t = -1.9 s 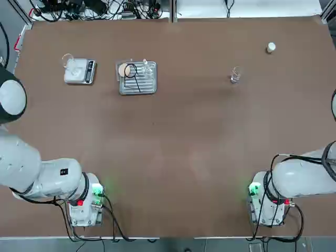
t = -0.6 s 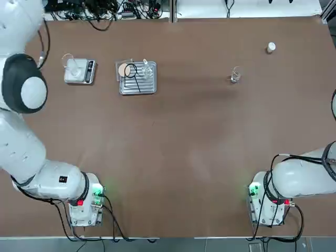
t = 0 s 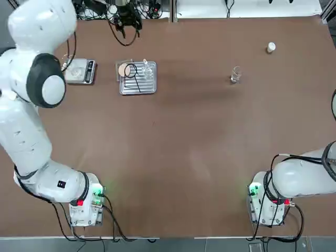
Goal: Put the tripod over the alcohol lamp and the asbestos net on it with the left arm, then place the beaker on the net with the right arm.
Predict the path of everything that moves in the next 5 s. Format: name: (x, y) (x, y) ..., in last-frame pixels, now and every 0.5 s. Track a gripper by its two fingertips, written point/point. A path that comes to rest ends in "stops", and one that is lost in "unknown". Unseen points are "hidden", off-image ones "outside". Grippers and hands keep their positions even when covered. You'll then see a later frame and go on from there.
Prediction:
glass alcohol lamp: (147, 69) (147, 69) (147, 69) (147, 69) (147, 69) (147, 69) (147, 69) (147, 68) (147, 67) (148, 66) (148, 62)
left gripper: (124, 38)/(139, 37) (133, 48)/(146, 47) (136, 55)/(148, 54) (138, 62)/(149, 61) (140, 65)/(150, 64) (142, 65)/(150, 65) (143, 65)/(149, 65) (144, 64)/(148, 64) (144, 63)/(148, 63) (144, 62)/(148, 61) (145, 57)/(150, 57)

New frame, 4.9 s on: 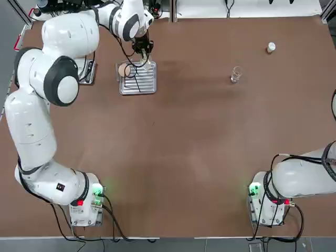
glass alcohol lamp: (146, 61) (157, 63) (167, 69) (176, 78) (181, 83) stops
left gripper: (143, 57)/(148, 57) (153, 59)/(158, 58) (165, 66)/(169, 65) (174, 73)/(178, 73) (179, 80)/(183, 79) (179, 82)/(184, 81) (177, 80)/(187, 79) (171, 66)/(183, 65) (147, 56)/(159, 55) (125, 63)/(136, 62) (119, 74)/(128, 73)

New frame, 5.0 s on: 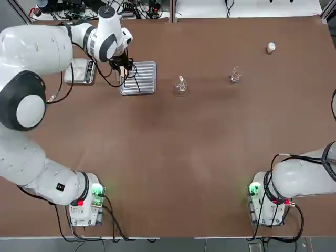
black wire tripod: (132, 76) (132, 76) (132, 76) (132, 76) (133, 76) (134, 76) (134, 76) (134, 74) (134, 72) (147, 65) (159, 59)
left gripper: (119, 74)/(128, 73) (119, 73)/(128, 72) (120, 74)/(128, 72) (123, 76)/(129, 74) (126, 77)/(129, 76) (126, 77)/(129, 76) (126, 77)/(129, 76) (127, 76)/(129, 75) (127, 74)/(130, 73) (141, 66)/(143, 65) (154, 60)/(156, 59)
right gripper: (271, 3)/(292, 2) (272, 3)/(293, 2) (273, 3)/(295, 3) (274, 5)/(295, 5) (275, 5)/(295, 5) (276, 3)/(297, 3) stops

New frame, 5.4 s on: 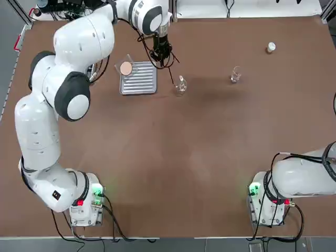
black wire tripod: (166, 64) (175, 70) (178, 76) (179, 79) stops
left gripper: (161, 65)/(164, 64) (170, 71)/(173, 70) (173, 78)/(175, 77) (175, 81)/(178, 80) (176, 83)/(178, 82) (175, 83)/(177, 82) (174, 82)/(177, 81) (173, 83)/(179, 82) (171, 82)/(180, 81) (169, 79)/(181, 77) (159, 65)/(171, 63)
right gripper: (277, 3)/(298, 4) (277, 3)/(298, 4) (277, 2)/(298, 4) (278, 2)/(298, 4) (276, 2)/(297, 4) (277, 5)/(295, 2) (280, 9)/(295, 2) (277, 16)/(284, 6) (271, 24)/(271, 11) (264, 32)/(262, 18) (258, 44)/(255, 28)

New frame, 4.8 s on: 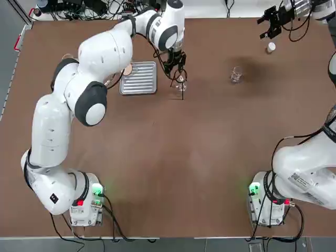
left gripper: (169, 75)/(181, 73) (144, 51)/(156, 49) (109, 39)/(121, 36) (105, 46)/(114, 43) (105, 52)/(112, 49) (109, 58)/(116, 55) (111, 61)/(117, 58) (113, 64)/(119, 61) (116, 66)/(120, 63) stops
right gripper: (260, 37)/(258, 23) (255, 53)/(251, 37) (251, 67)/(249, 50) (249, 72)/(248, 55) (248, 76)/(248, 59) (248, 77)/(248, 61) (245, 82)/(245, 65) (242, 86)/(243, 69) (240, 86)/(240, 70) stops

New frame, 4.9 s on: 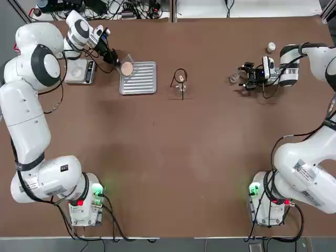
square asbestos net: (127, 69) (128, 70) (128, 70) (126, 65) (128, 55) (141, 42) (159, 43) (170, 58) (176, 68) (179, 73) (180, 75)
small glass beaker: (236, 75) (236, 75) (236, 75) (235, 75) (235, 74) (234, 67) (233, 58) (232, 52) (231, 50) (227, 47) (221, 44)
left gripper: (118, 67)/(120, 65) (118, 67)/(120, 65) (117, 67)/(119, 65) (115, 60)/(117, 58) (117, 51)/(118, 48) (128, 39)/(130, 37) (146, 40)/(148, 38) (158, 54)/(159, 52) (164, 64)/(165, 61) (166, 68)/(168, 65) (167, 70)/(169, 68)
right gripper: (239, 85)/(238, 69) (238, 83)/(238, 67) (236, 81)/(236, 69) (235, 80)/(235, 69) (235, 78)/(235, 67) (234, 71)/(234, 61) (233, 62)/(233, 52) (232, 56)/(231, 46) (231, 54)/(230, 44) (227, 51)/(226, 41) (221, 48)/(220, 38)

